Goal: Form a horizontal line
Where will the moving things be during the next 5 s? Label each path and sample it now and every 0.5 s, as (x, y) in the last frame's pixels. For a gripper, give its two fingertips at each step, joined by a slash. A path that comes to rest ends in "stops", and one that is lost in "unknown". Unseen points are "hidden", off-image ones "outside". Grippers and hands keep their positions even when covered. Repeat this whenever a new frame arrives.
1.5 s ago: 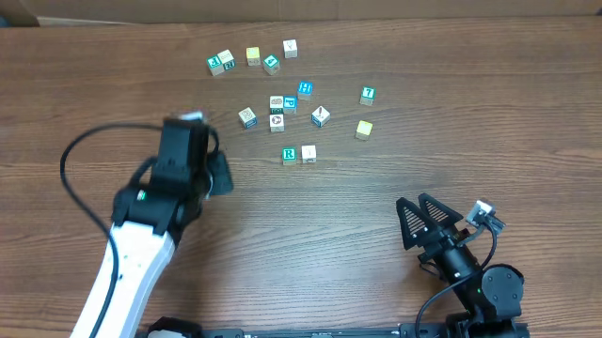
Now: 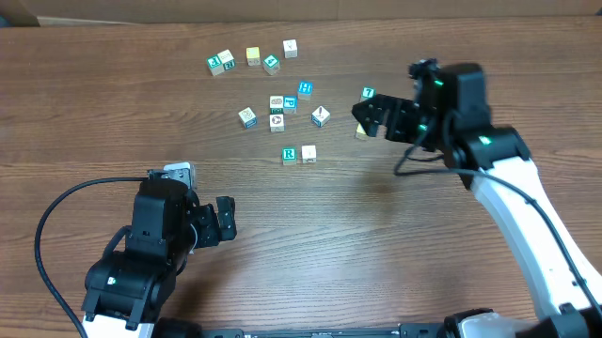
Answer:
robot's right gripper: (356, 112)/(395, 117) (351, 117)/(389, 124) (355, 125)/(384, 133) (360, 128)/(379, 134) (362, 133)/(377, 138) (363, 133)/(375, 136) (366, 135)/(375, 137) (360, 129)/(369, 130) (326, 144)/(335, 143) (327, 142)/(336, 142) (330, 151)/(338, 151)

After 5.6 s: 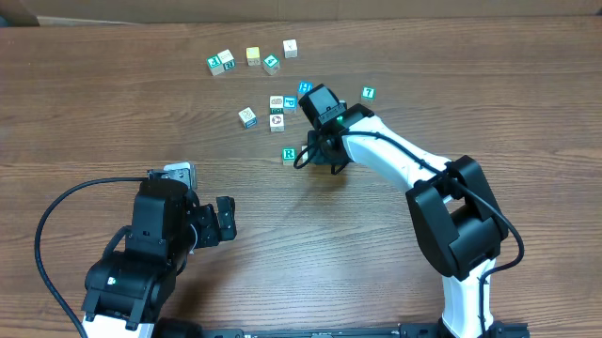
robot's right gripper: (324, 156)/(332, 155) (323, 156)/(331, 155) (322, 156)/(330, 155) (322, 156)/(330, 155) (321, 156)/(329, 155) (320, 156)/(329, 155) (318, 156)/(330, 155) (317, 156)/(332, 155) (314, 152)/(329, 151) (314, 136)/(329, 135) (341, 129)/(341, 129)

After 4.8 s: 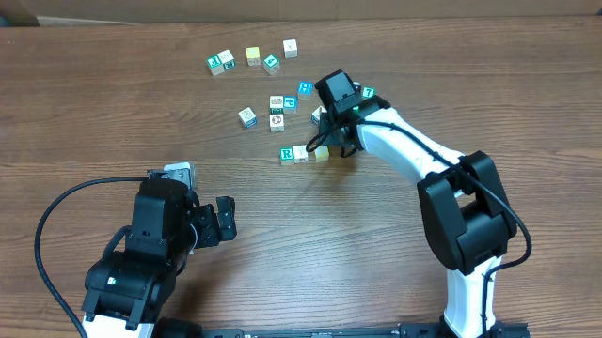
robot's right gripper: (339, 133)/(339, 133) (341, 137)/(341, 137) (338, 152)/(338, 152) (327, 153)/(327, 153) (327, 153)/(327, 153) (327, 154)/(327, 154) (335, 126)/(335, 126) (359, 80)/(394, 85) (354, 79)/(386, 82) (359, 89)/(383, 91) (360, 90)/(382, 92)

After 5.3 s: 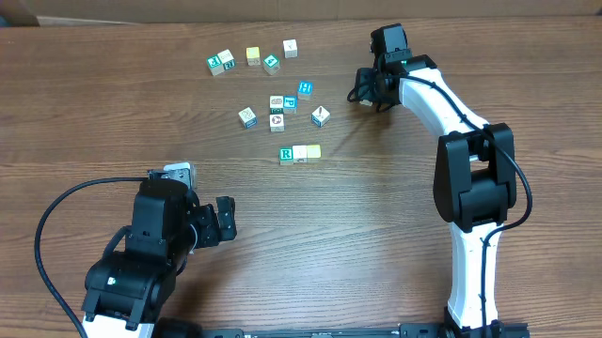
green 7 block: (367, 96) (367, 96) (367, 96) hidden hidden (358, 115) (343, 124) (343, 147) hidden hidden hidden
robot's right gripper: (360, 89)/(381, 91) (364, 90)/(378, 91) (365, 91)/(377, 92) (366, 94)/(375, 95) (371, 94)/(380, 95) (355, 112)/(365, 112) (340, 128)/(349, 127) (340, 149)/(349, 148) (356, 154)/(365, 154) (346, 134)/(354, 134) (340, 145)/(348, 145)

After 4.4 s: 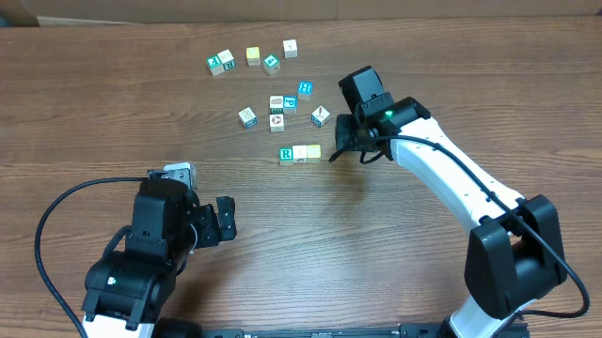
robot's right gripper: (347, 136)/(356, 136) (340, 143)/(349, 142) (334, 145)/(343, 144) (333, 148)/(341, 147) (333, 151)/(341, 150) (330, 152)/(338, 151) (331, 151)/(339, 151) (329, 152)/(341, 151) (327, 146)/(339, 146) (328, 134)/(337, 134) (365, 137)/(365, 137)

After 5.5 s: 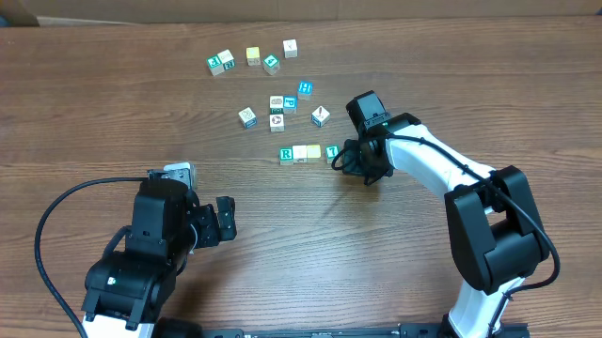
robot's right gripper: (356, 168)/(356, 168) (343, 165)/(343, 165) (338, 162)/(338, 162) (332, 162)/(332, 162) (331, 160)/(331, 160) (347, 162)/(347, 162) (358, 134)/(358, 134) (354, 139)/(354, 139) (351, 145)/(351, 145) (345, 145)/(345, 145) (339, 148)/(339, 148)

